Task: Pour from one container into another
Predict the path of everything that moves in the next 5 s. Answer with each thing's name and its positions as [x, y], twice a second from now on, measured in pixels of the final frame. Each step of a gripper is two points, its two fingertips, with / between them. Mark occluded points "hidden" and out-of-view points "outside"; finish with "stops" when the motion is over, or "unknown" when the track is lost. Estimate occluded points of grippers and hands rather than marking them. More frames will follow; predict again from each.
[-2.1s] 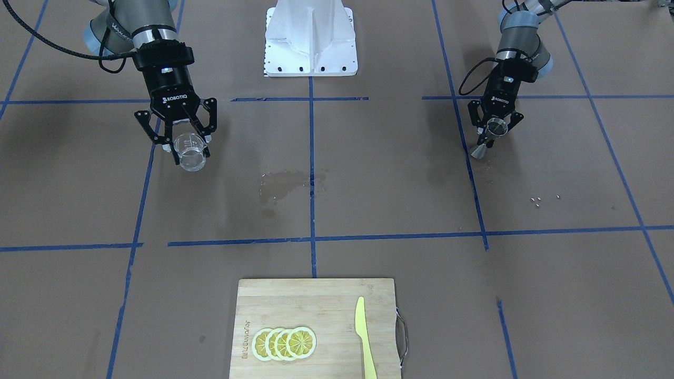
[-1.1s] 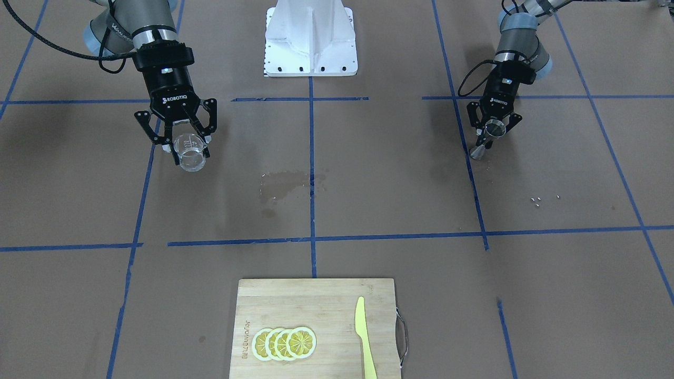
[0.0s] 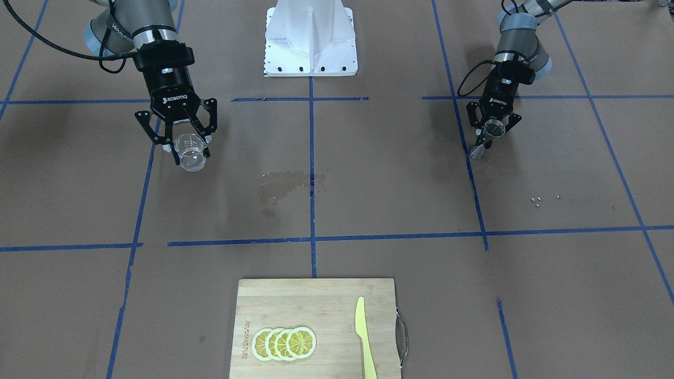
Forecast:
robot's left gripper: [486, 149]/[478, 147] [492, 150]/[473, 144] [503, 147]/[469, 138] [510, 142]/[475, 131] [512, 137]/[478, 124] [508, 139]/[473, 123] [525, 158]/[490, 138] [567, 182]/[530, 161] [638, 196]/[601, 176] outside outside

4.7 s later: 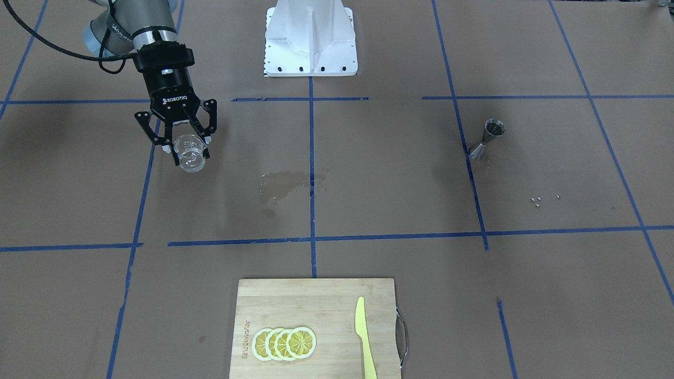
clear glass cup: [190, 152] [185, 150] [181, 149] [171, 149] [137, 153] [132, 152] [137, 153] [140, 154] stops
robot's right gripper: [204, 162]/[177, 168] [204, 162]/[177, 168] [202, 160]/[175, 166] [183, 157]/[156, 163] [148, 160]/[121, 165] [142, 162]/[117, 166] [151, 162]/[127, 165] [151, 165]/[129, 168] [156, 160]/[135, 164] stops

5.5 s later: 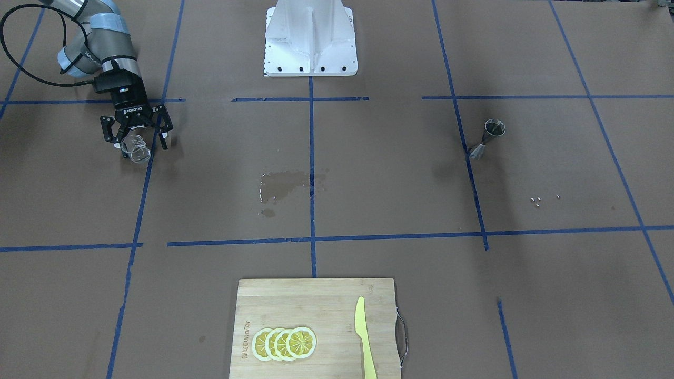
robot's right gripper: [163, 153]/[128, 161] [166, 151]/[128, 159] [169, 152]/[131, 160] [172, 155]/[135, 164] [172, 155]/[134, 163] [169, 155]/[131, 163] [163, 158]/[124, 166] [158, 161]/[118, 171] [130, 187]/[88, 199] [86, 208]/[40, 220] [5, 200]/outside

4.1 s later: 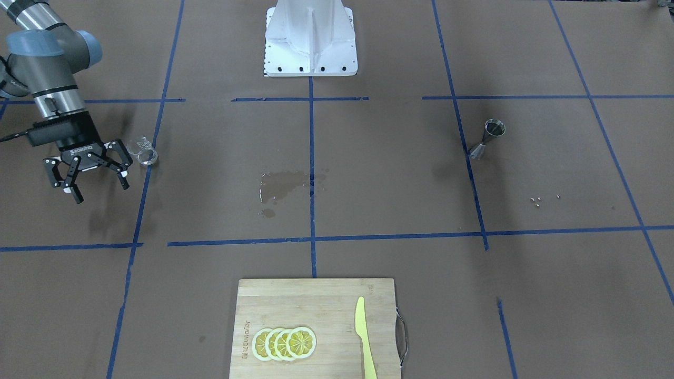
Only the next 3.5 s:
robot's right gripper: [122, 193]/[79, 205] [73, 209]/[27, 220] outside outside outside outside stops

